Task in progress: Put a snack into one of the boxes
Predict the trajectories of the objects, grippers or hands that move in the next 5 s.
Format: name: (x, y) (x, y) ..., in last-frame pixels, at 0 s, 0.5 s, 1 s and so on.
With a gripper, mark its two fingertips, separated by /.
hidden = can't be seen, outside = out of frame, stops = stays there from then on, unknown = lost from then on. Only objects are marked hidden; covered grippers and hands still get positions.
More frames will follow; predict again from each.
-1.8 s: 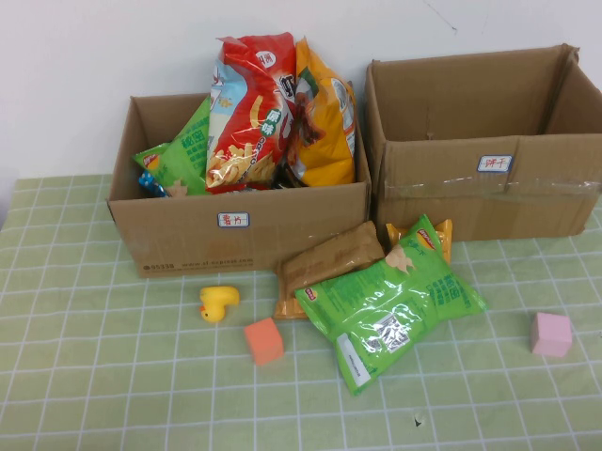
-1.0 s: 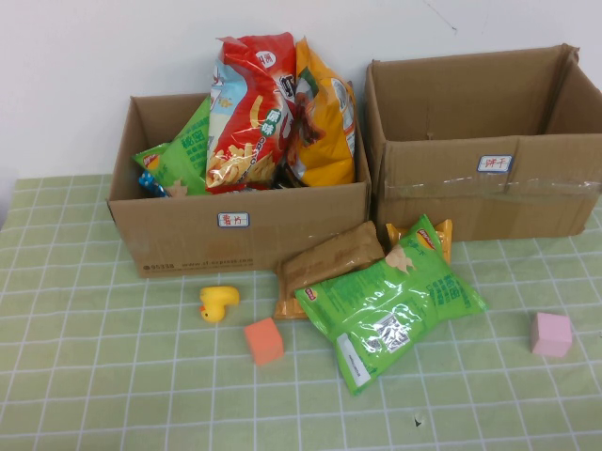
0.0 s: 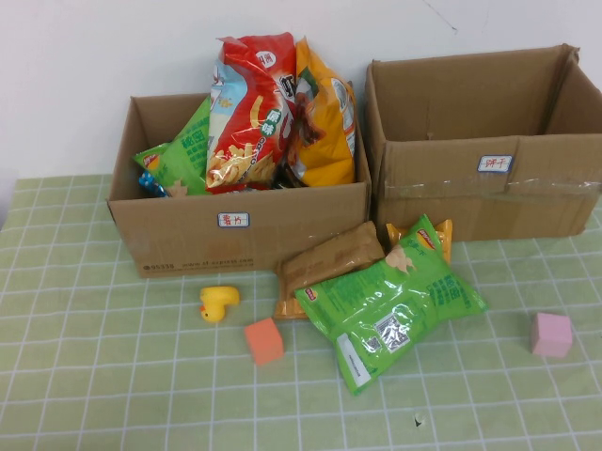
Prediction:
green chip bag: (388, 303) (388, 303) (388, 303) (387, 303) (387, 303) (406, 305) (351, 185) (229, 51) (144, 80) (182, 103) (191, 99)
yellow rubber duck: (217, 303) (217, 303) (217, 303) (217, 303) (217, 303) (211, 303) (200, 302) (195, 302) stops
long brown snack packet: (330, 260) (330, 260) (329, 261) (327, 261) (325, 261) (294, 283) (281, 292) stops
robot's right gripper: outside outside (482, 314)/(482, 314) (378, 313)/(404, 261) (357, 333)/(375, 280) (365, 311)/(369, 297) (349, 198)/(358, 188) outside (144, 15)/(152, 14) (196, 77)/(203, 79) (210, 47)/(242, 57)

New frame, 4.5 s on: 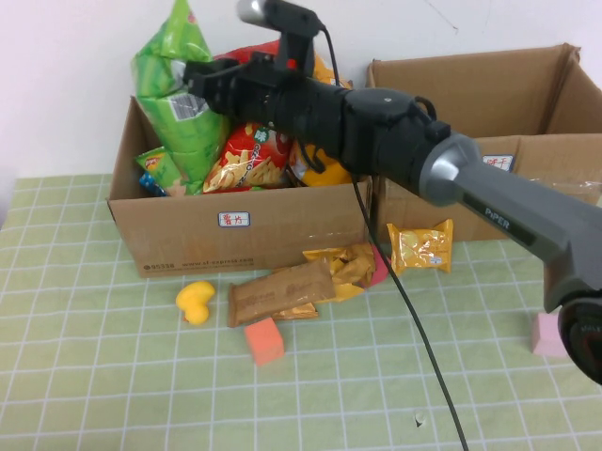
green chip bag: (182, 103) (191, 99) (153, 131) (130, 150) stops
robot's right gripper: (196, 77)/(203, 79) (210, 47)/(242, 57) outside outside (476, 11)/(476, 10) (566, 218)/(567, 217) (494, 268)/(501, 265) (463, 272)/(516, 271) (440, 257)/(490, 255) (420, 246)/(467, 245) (416, 245)/(455, 244)

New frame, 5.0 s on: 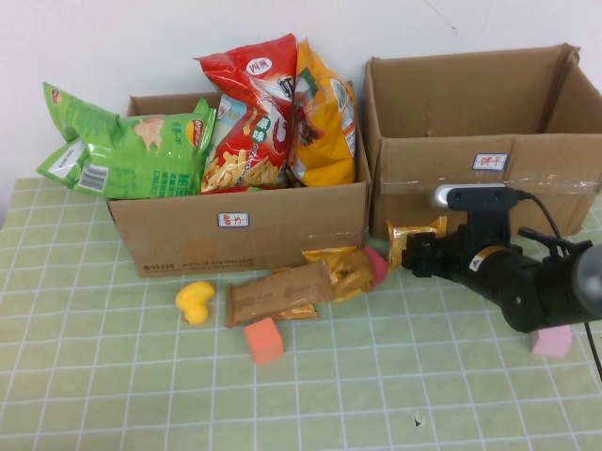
small yellow snack packet: (417, 243) (416, 247) (437, 197) (455, 83) (466, 134) hidden hidden hidden hidden hidden hidden
small crumpled brown snack packet: (353, 272) (404, 328) (405, 324) stops
robot's right gripper: (416, 245)/(455, 244) (430, 254)/(435, 254) (455, 217)/(456, 217) (485, 83)/(486, 83) (477, 57)/(516, 54) outside outside outside outside outside outside

